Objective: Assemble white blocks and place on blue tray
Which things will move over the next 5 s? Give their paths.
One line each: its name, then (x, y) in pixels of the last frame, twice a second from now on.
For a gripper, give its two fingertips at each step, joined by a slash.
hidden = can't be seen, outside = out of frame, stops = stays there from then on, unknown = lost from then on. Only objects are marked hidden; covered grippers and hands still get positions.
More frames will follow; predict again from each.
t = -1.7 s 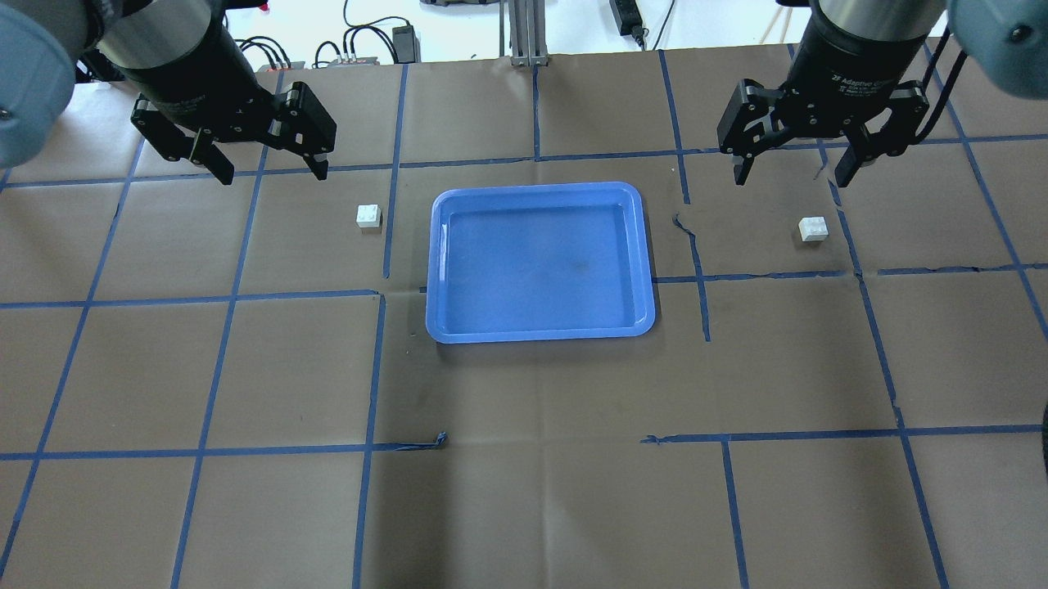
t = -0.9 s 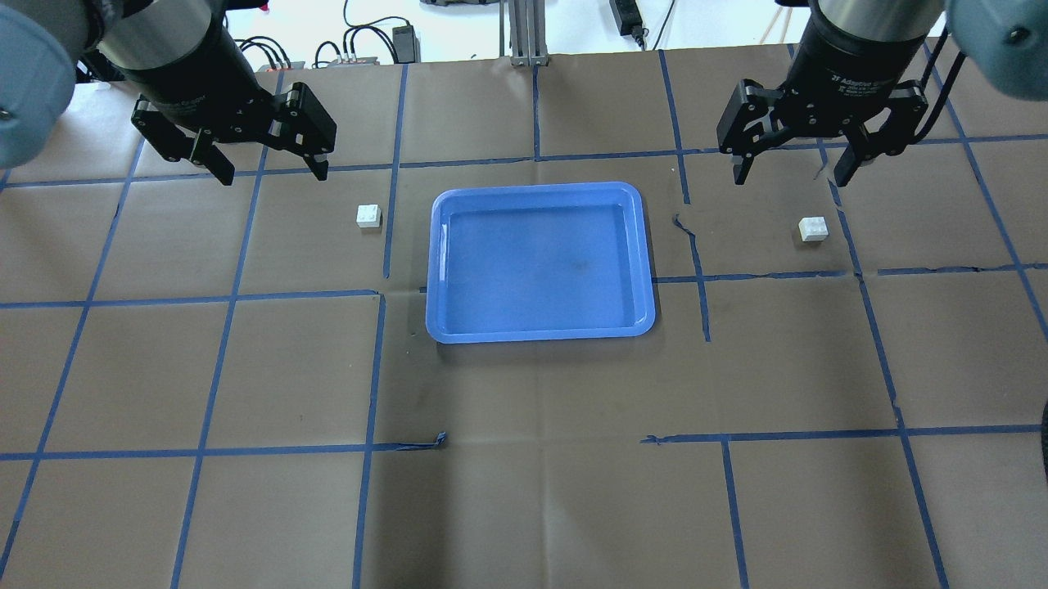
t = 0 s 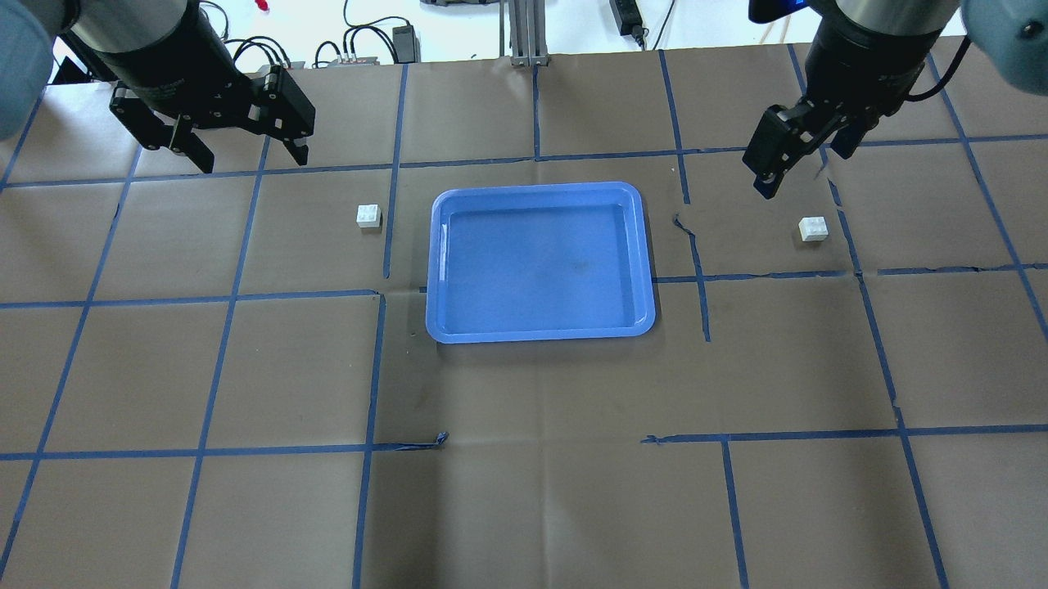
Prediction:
white block: (368, 216) (368, 216) (368, 216) (368, 216) (368, 216) (368, 216) (368, 216) hidden (480, 196) (510, 232) (523, 259)
robot's left gripper: (213, 170)/(298, 161) (252, 205)/(325, 195) (289, 212)/(353, 205) (318, 227)/(373, 224) (330, 217)/(382, 215) (338, 218)/(382, 216) (353, 209)/(373, 210) (368, 183)/(386, 190) (461, 194)/(474, 208) (502, 230)/(507, 249) (510, 249)/(514, 268)
robot's right gripper: (763, 191)/(836, 156) (848, 190)/(864, 128) (946, 180)/(921, 118) (929, 181)/(905, 124) (887, 212)/(870, 162) (852, 235)/(839, 188) (832, 246)/(822, 198) (825, 252)/(815, 205) (821, 249)/(812, 212) (816, 241)/(812, 221) (821, 232)/(817, 214)

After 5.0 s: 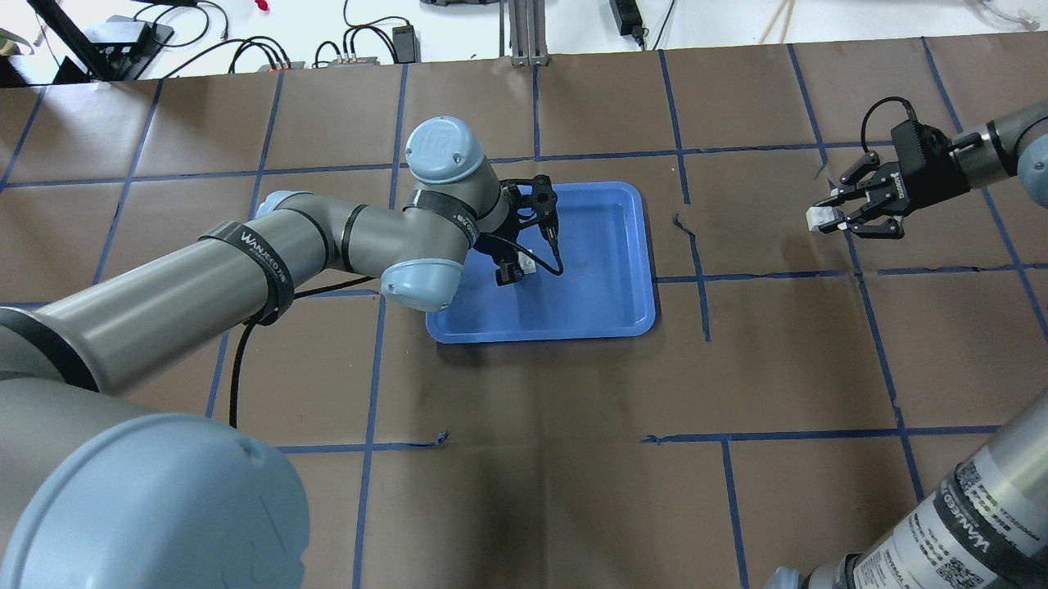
white block: (820, 218) (811, 207) (776, 227) (764, 226) (700, 224) (638, 225) (598, 241) (563, 259) (549, 266) stops
robot's left gripper: (511, 249)/(514, 268) (513, 252)/(516, 271) (512, 247)/(516, 276) (487, 209)/(496, 260) (454, 160)/(468, 215) (398, 135)/(436, 186) (316, 133)/(384, 158) (275, 150)/(356, 147) (245, 165)/(330, 161) (242, 173)/(327, 171) (242, 172)/(327, 170)
robot's right gripper: (821, 230)/(817, 212) (814, 217)/(809, 196) (773, 242)/(767, 222) (766, 239)/(761, 219) (716, 238)/(712, 218) (624, 240)/(623, 219) (574, 251)/(575, 231) (557, 270)/(557, 251) (547, 281)/(547, 262) stops

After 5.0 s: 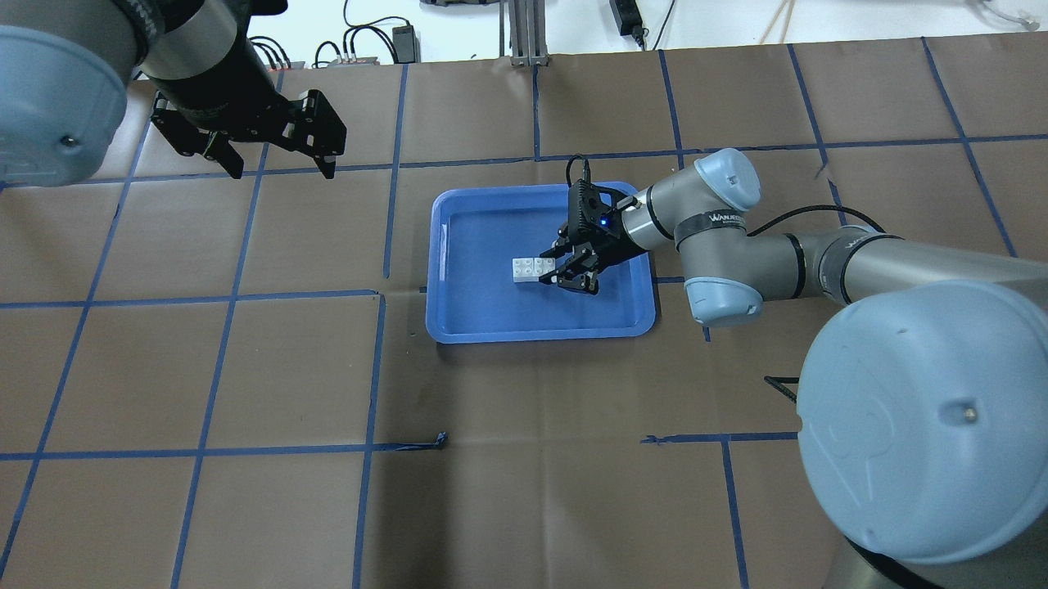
robot's right gripper: (544, 280)/(545, 261) (544, 278)/(545, 260) (544, 278)/(545, 259) (544, 279)/(545, 260) (544, 281)/(545, 259) (544, 284)/(547, 252) (548, 269)/(556, 222) (586, 268)/(601, 224) (655, 263)/(700, 230) (704, 256)/(776, 249) (728, 221)/(817, 224)

